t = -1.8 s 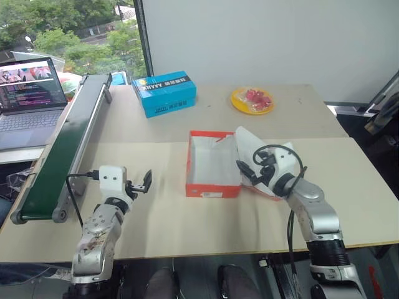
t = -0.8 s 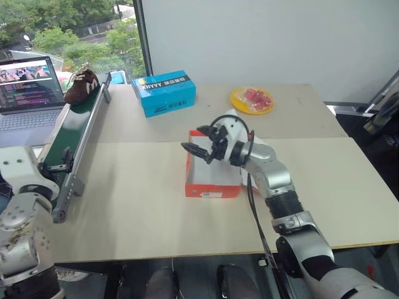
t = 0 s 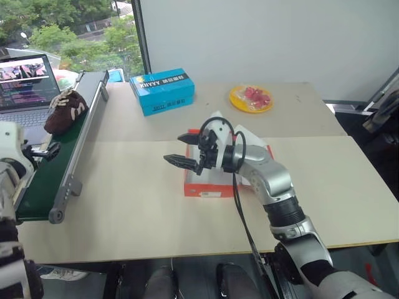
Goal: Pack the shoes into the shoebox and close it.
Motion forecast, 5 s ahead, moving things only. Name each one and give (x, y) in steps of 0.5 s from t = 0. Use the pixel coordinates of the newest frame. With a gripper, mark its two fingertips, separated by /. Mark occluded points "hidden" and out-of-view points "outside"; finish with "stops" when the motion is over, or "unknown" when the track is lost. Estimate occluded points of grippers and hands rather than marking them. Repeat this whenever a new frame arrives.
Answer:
brown sneaker with white laces: (66, 112) (60, 129) (56, 144) (98, 128) (166, 113) (199, 107) (206, 103) (211, 109) (210, 100) (215, 126) (221, 156)
left gripper: (59, 143)/(24, 141) (61, 145)/(33, 140) (63, 150)/(40, 142) (107, 129)/(89, 120) (173, 114)/(158, 108) (205, 108)/(191, 104) (212, 105)/(197, 101) (217, 111)/(202, 107) (202, 115)/(182, 107) (186, 133)/(164, 120) (187, 150)/(167, 134)
right gripper: (163, 157)/(177, 138) (168, 157)/(182, 138) (172, 157)/(186, 138) (175, 132)/(189, 122) (196, 98)/(205, 97) (215, 89)/(219, 89) (218, 92)/(222, 90) (216, 90)/(222, 87) (213, 83)/(220, 80) (209, 111)/(215, 107) (209, 143)/(216, 137)

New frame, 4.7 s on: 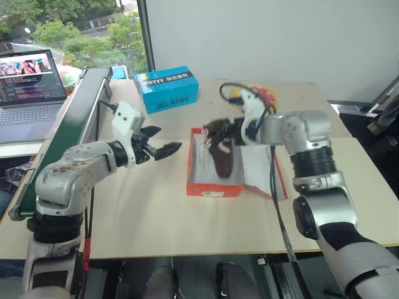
brown sneaker with white laces: (219, 146) (222, 157) stops
brown sneaker with white laces: hidden hidden (40, 55) (70, 68) (77, 87) (77, 104) (67, 124) (58, 145) (110, 131) (177, 108) (196, 111)
left gripper: (182, 143)/(161, 128) (187, 151)/(167, 135) (189, 153)/(169, 138) (162, 154)/(138, 144) (119, 159)/(90, 155) (85, 163)/(52, 162) (76, 159)/(45, 157) (66, 156)/(37, 151) (116, 140)/(95, 135) (179, 119)/(162, 114) (199, 118)/(182, 113)
right gripper: (208, 135)/(213, 128) (210, 142)/(219, 135) (213, 139)/(226, 133) (201, 142)/(215, 134) (185, 161)/(200, 146) (178, 173)/(191, 155) (180, 166)/(195, 150) (183, 159)/(198, 145) (191, 130)/(202, 121) (200, 92)/(207, 91) (207, 96)/(212, 96)

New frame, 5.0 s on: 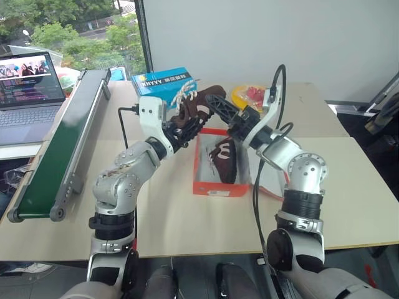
brown sneaker with white laces: (224, 159) (224, 159) (224, 159) (224, 159) (224, 159) (224, 159) (230, 160) (236, 160) stops
brown sneaker with white laces: (196, 111) (193, 107) (200, 103) (206, 113) (210, 115) (217, 137) (216, 157) (219, 161) stops
orange shoebox with hinged lid: (222, 163) (222, 163) (222, 163) (222, 163) (222, 163) (222, 163) (225, 163) (231, 164) stops
left gripper: (199, 118)/(183, 113) (194, 117)/(178, 112) (201, 114)/(184, 109) (206, 124)/(189, 119) (205, 106)/(177, 102) (161, 105)/(135, 99) (164, 113)/(138, 107) (166, 117)/(140, 110) (170, 122)/(145, 114) (175, 124)/(150, 113) (173, 150)/(153, 133)
right gripper: (206, 96)/(212, 95) (209, 101)/(214, 99) (206, 109)/(213, 106) (209, 96)/(216, 94) (214, 102)/(220, 99) (221, 126)/(228, 121) (218, 145)/(225, 140) (214, 152)/(221, 144) (216, 146)/(223, 137) (204, 141)/(214, 129) (214, 147)/(219, 143)

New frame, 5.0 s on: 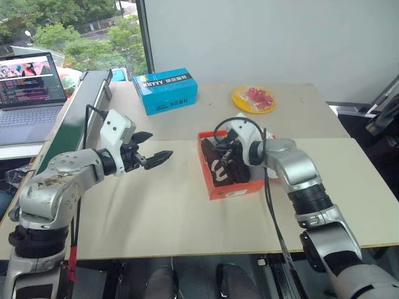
brown sneaker with white laces: (235, 159) (237, 160) (244, 161) (245, 161) (239, 159) (238, 159) (228, 155) (228, 156) (227, 154) hidden hidden
brown sneaker with white laces: (217, 162) (218, 163) (226, 164) (226, 164) (221, 163) (219, 163) (206, 156) (208, 158) (208, 158) hidden hidden
orange shoebox with hinged lid: (231, 164) (233, 165) (240, 165) (242, 165) (236, 164) (234, 164) (221, 160) stops
left gripper: (173, 151)/(153, 135) (178, 158)/(158, 140) (180, 166)/(163, 146) (191, 167)/(178, 145) (206, 166)/(198, 143) (199, 166)/(191, 143) (196, 165)/(189, 141) (196, 167)/(188, 143) (194, 168)/(185, 145) (187, 170)/(175, 147) (179, 172)/(165, 150)
right gripper: (215, 148)/(219, 144) (209, 160)/(214, 156) (218, 164)/(222, 160) (241, 151)/(245, 148) (274, 208)/(278, 206) (280, 186)/(284, 183) (264, 170)/(269, 166) (271, 173)/(276, 169) (266, 117)/(271, 115) (234, 128)/(239, 125) (209, 139)/(214, 134)

